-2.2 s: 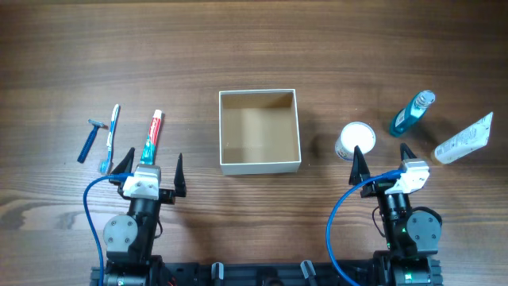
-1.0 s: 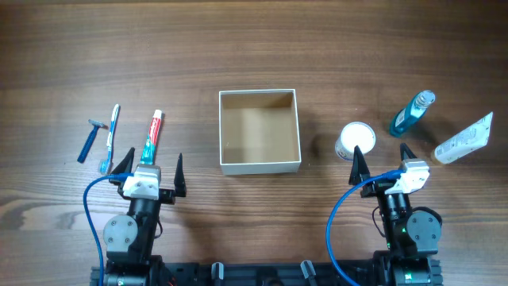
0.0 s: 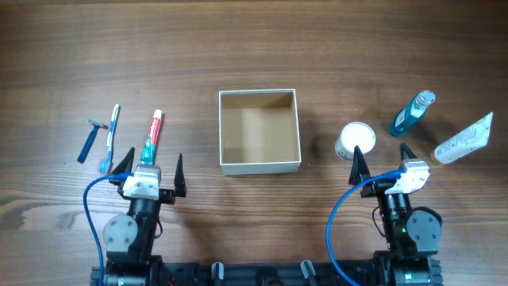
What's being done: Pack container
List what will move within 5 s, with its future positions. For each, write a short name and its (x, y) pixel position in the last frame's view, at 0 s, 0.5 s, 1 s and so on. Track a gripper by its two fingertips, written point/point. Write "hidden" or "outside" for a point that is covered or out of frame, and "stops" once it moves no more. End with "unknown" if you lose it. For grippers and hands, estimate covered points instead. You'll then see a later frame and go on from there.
round white jar: (355, 141) (355, 141) (355, 141) (355, 141) (355, 141) (355, 141) (335, 129) (310, 113) (282, 106) (253, 112) (247, 113)
robot's left gripper: (135, 149)/(179, 155) (135, 149)/(179, 155) (132, 143)/(178, 150) (129, 117)/(175, 120) (138, 123)/(181, 119) stops
robot's right gripper: (358, 148)/(400, 145) (358, 148)/(400, 145) (360, 145)/(401, 141) (361, 116)/(404, 117) (349, 119)/(389, 125) (339, 135)/(376, 141) (342, 137)/(370, 139) (338, 124)/(369, 123) (252, 110)/(284, 99) (235, 110)/(264, 105) (231, 110)/(260, 105)

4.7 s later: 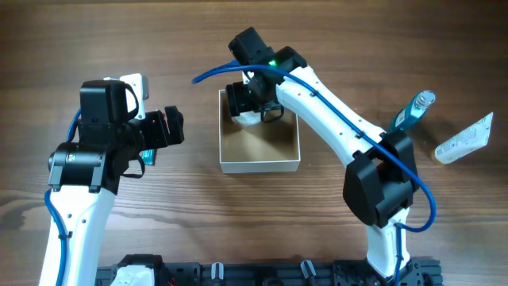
round white jar: (248, 110) (247, 115) (246, 115) (242, 115) (237, 115) stops
blue mouthwash bottle: (411, 114) (411, 114) (411, 114) (411, 114) (411, 114) (411, 114) (411, 114) (399, 111) (349, 93) (292, 91) (269, 103)
robot's right gripper: (231, 109)/(260, 104) (230, 110)/(261, 105) (256, 98)/(268, 96) (267, 112)/(267, 112) (262, 124)/(269, 123) (419, 74)/(459, 97) (395, 97)/(430, 117) (400, 100)/(419, 110) (396, 96)/(409, 100) (282, 85)/(296, 83) (263, 91)/(277, 90)

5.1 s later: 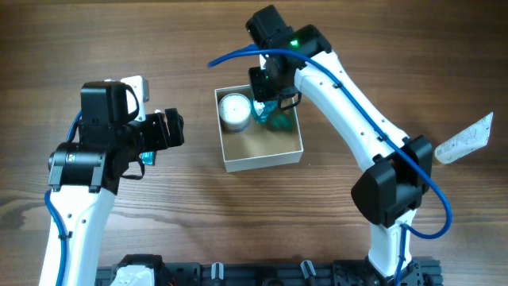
blue mouthwash bottle: (264, 105) (259, 106) (256, 106) stops
white lotion tube: (465, 141) (465, 141) (465, 141) (465, 141) (461, 139) (408, 96) (311, 74) (283, 80) (277, 85) (271, 91) (271, 91)
robot's right gripper: (257, 95)/(271, 92) (248, 99)/(269, 95) (273, 68)/(313, 64) (475, 108)/outside (467, 130)/(472, 133) (430, 110)/(433, 111) (301, 71)/(304, 69) (285, 75)/(288, 74) (268, 84)/(279, 81) (270, 71)/(288, 63) (334, 114)/(341, 115)

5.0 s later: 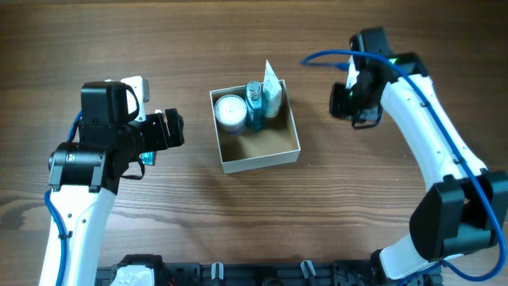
red and green toothpaste tube: (152, 138) (152, 138) (152, 138) (152, 138) (152, 138) (152, 138) (152, 138) (155, 131) (180, 116) (247, 142) (250, 146)
robot's left gripper: (139, 127)/(181, 121) (139, 126)/(181, 121) (139, 126)/(181, 121) (138, 126)/(180, 121) (127, 126)/(165, 123) (135, 130)/(170, 130) (148, 133)/(161, 132) (154, 132)/(155, 132) (199, 96)/(199, 96) (261, 134)/(261, 135) (253, 130)/(257, 139)
robot's right gripper: (334, 114)/(341, 115) (301, 146)/(307, 146) (294, 149)/(300, 149) (359, 89)/(385, 98) (427, 101)/(458, 120) stops

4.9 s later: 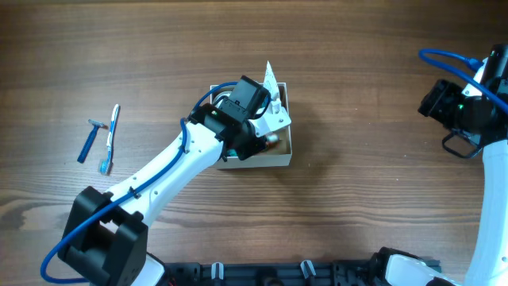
blue and white toothbrush: (110, 140) (110, 140) (110, 140) (110, 140) (114, 138) (124, 132) hidden hidden hidden (251, 135) (249, 133)
robot's left gripper: (255, 131)/(260, 141) (163, 81)/(206, 106) (92, 136)/(130, 127) (102, 135)/(137, 125) (114, 137)/(130, 133) (122, 136)/(123, 136) (181, 83)/(181, 84) (259, 128)/(259, 128) (255, 127)/(255, 127) (245, 121)/(254, 142) (76, 96)/(114, 99)

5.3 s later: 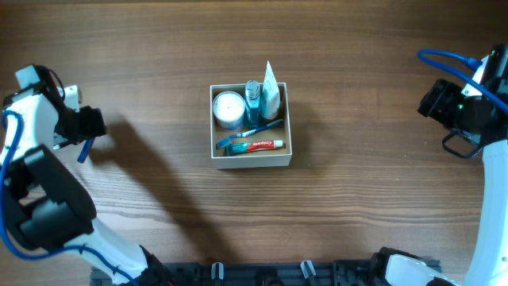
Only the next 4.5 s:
blue razor: (90, 141) (96, 140) hidden hidden hidden (261, 152) stops
robot's left gripper: (73, 139)/(104, 131) (93, 143)/(106, 139) (102, 142)/(103, 142) (187, 92)/(187, 92) (256, 136)/(256, 136) (256, 139)/(260, 149) (201, 83)/(233, 116) (127, 87)/(173, 91) (130, 155)/(176, 159) (131, 158)/(176, 162)
robot's right gripper: (425, 100)/(456, 118) (425, 100)/(456, 118) (425, 100)/(456, 118) (425, 100)/(456, 118) (425, 100)/(456, 118) (425, 100)/(456, 118) (369, 73)/(412, 75) (354, 66)/(398, 64) (363, 152)/(405, 155) (359, 152)/(401, 155)

